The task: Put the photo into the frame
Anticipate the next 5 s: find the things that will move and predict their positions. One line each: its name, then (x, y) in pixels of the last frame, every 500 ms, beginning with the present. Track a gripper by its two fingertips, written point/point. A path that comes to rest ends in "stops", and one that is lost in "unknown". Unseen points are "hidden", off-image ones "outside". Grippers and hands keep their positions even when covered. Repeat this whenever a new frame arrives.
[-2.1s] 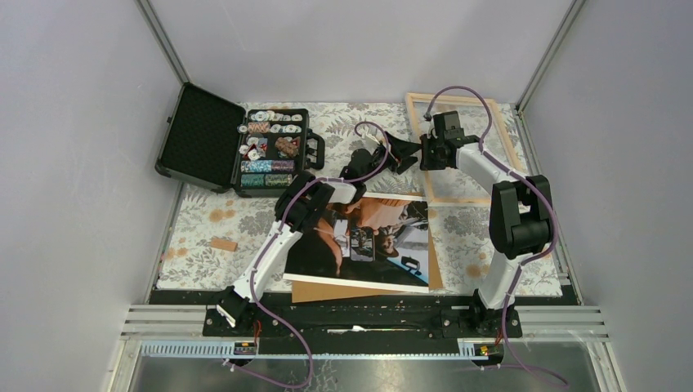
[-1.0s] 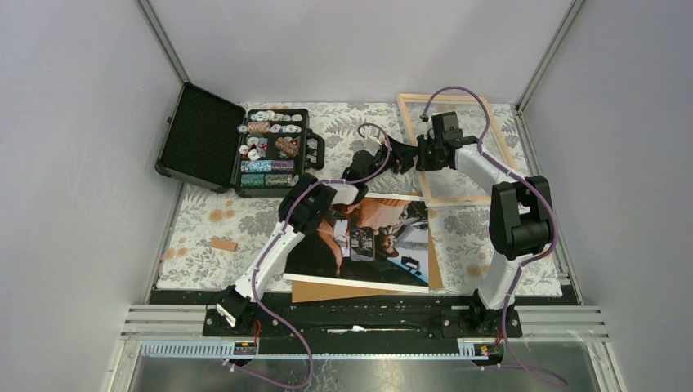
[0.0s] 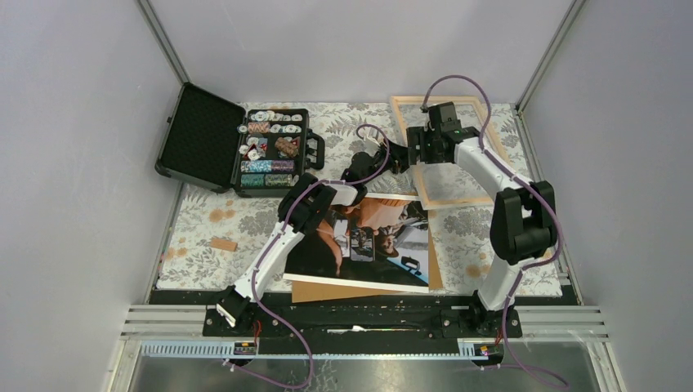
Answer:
robot's right gripper: (411, 161)/(436, 159) (479, 120)/(509, 130) (493, 129)/(517, 141) (486, 138)/(507, 153) (484, 140)/(502, 155) (486, 137)/(506, 153) (486, 139)/(505, 154) (484, 140)/(502, 154) (480, 138)/(495, 154) (478, 138)/(493, 154) (475, 140)/(489, 156)

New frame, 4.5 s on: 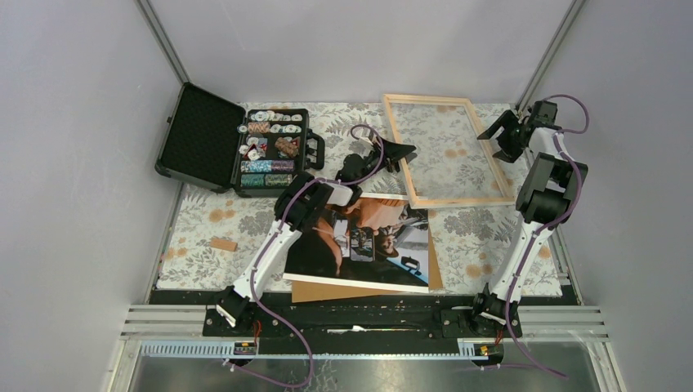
wooden picture frame: (445, 151) (440, 153) (439, 154) (436, 155) (436, 155) (438, 155) (441, 156) (449, 155) (487, 158) stops
robot's left gripper: (415, 153)/(414, 146) (410, 157)/(410, 147) (409, 159)/(409, 145) (404, 162)/(413, 148) (403, 165)/(418, 153) (405, 166)/(420, 156) (410, 169)/(424, 160) (415, 173)/(430, 165) (391, 186)/(409, 176) (376, 178)/(394, 169) (343, 214)/(359, 211)
robot's right gripper: (478, 138)/(493, 155) (475, 140)/(489, 156) (461, 146)/(476, 162) (474, 139)/(495, 154) (438, 189)/(454, 209) (451, 200)/(453, 220) (458, 197)/(456, 210) (465, 204)/(465, 204) (491, 200)/(490, 203) (489, 202)/(489, 205) (490, 218)/(490, 222)

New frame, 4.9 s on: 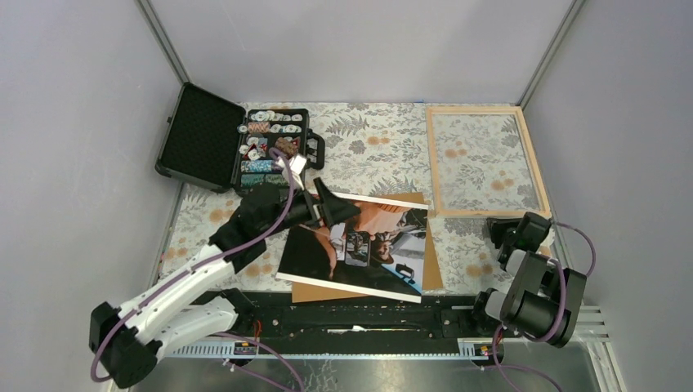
photo print with white back: (357, 244) (357, 244) (357, 244) (358, 244) (358, 244) (358, 242) (358, 241) (368, 230) (451, 128) (476, 158) (490, 167)
robot's left gripper: (345, 211)/(360, 208) (331, 243)/(350, 238) (336, 248)/(356, 241) (333, 252)/(353, 243) (334, 252)/(352, 241) (334, 251)/(353, 241) (334, 251)/(353, 241) (335, 247)/(354, 242) (345, 185)/(365, 191) (343, 192)/(366, 201) (339, 194)/(364, 202)
robot's right gripper: (489, 218)/(490, 221) (468, 203)/(485, 225) (409, 232)/(431, 242) (408, 216)/(428, 226) (411, 206)/(431, 216) (407, 196)/(423, 205) (403, 200)/(414, 204) (419, 194)/(419, 194) (504, 102)/(504, 102) (479, 141)/(479, 141) (459, 185)/(459, 185)

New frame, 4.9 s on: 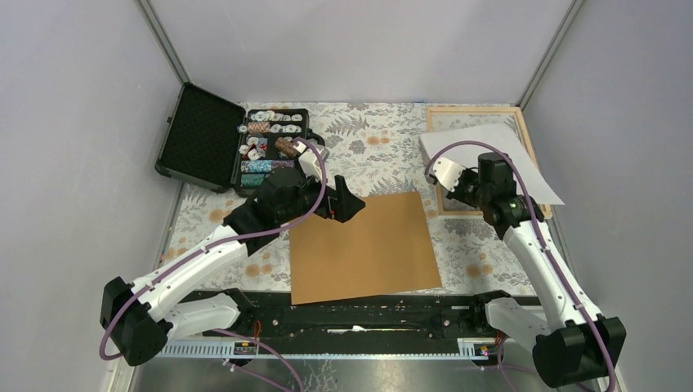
photo print with white back: (489, 167) (490, 172) (490, 176) (481, 169) (470, 158) (477, 155) (482, 153) (482, 152) (483, 162) stops
robot's right gripper: (462, 183)/(462, 183) (456, 192)/(456, 192) (462, 193)/(462, 193) (459, 181)/(459, 181) (448, 172)/(448, 172) (457, 169)/(457, 169) (455, 168)/(455, 168) (453, 164)/(453, 163) (461, 190)/(473, 163) (441, 179)/(470, 188) (511, 196)/(516, 224)

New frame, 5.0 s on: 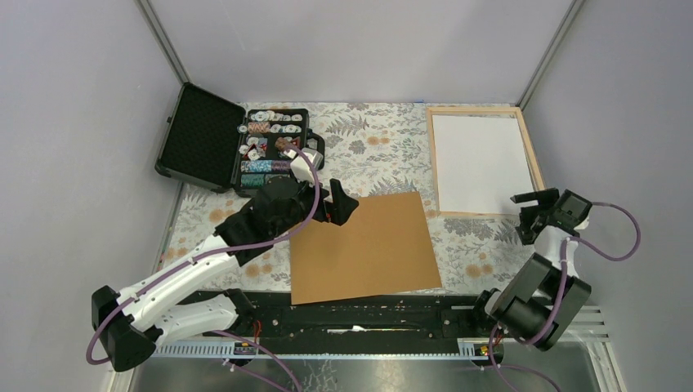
robot's right gripper: (513, 197)/(518, 225) (532, 194)/(536, 222) (538, 191)/(541, 218) (537, 190)/(540, 216) (537, 189)/(540, 215) (537, 186)/(539, 212) (539, 183)/(540, 207) (541, 180)/(541, 205) (542, 180)/(542, 205) (536, 181)/(539, 207) (449, 165)/(465, 185)

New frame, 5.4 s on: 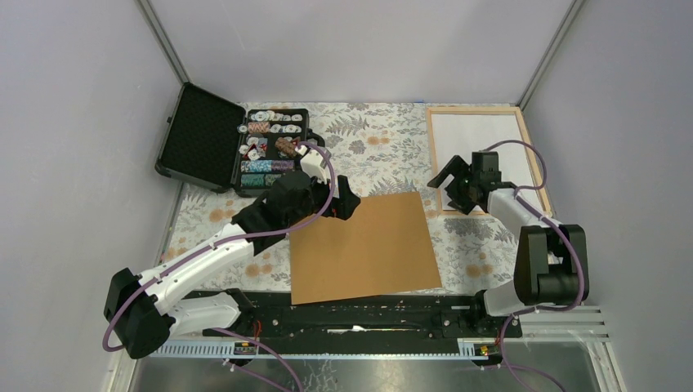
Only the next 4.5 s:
robot's left gripper: (332, 192)/(359, 199) (332, 192)/(360, 199) (332, 192)/(359, 199) (331, 192)/(359, 199) (331, 193)/(359, 201) (331, 194)/(359, 201) (332, 195)/(360, 202) (327, 219)/(354, 221) (290, 242)/(319, 235) (271, 238)/(296, 223)
robot's right gripper: (430, 184)/(449, 202) (423, 189)/(442, 205) (429, 191)/(450, 207) (440, 175)/(464, 191) (490, 184)/(509, 206) (496, 183)/(515, 204) (467, 163)/(491, 180) (406, 234)/(428, 243) (416, 231)/(441, 242) (414, 222)/(439, 231)

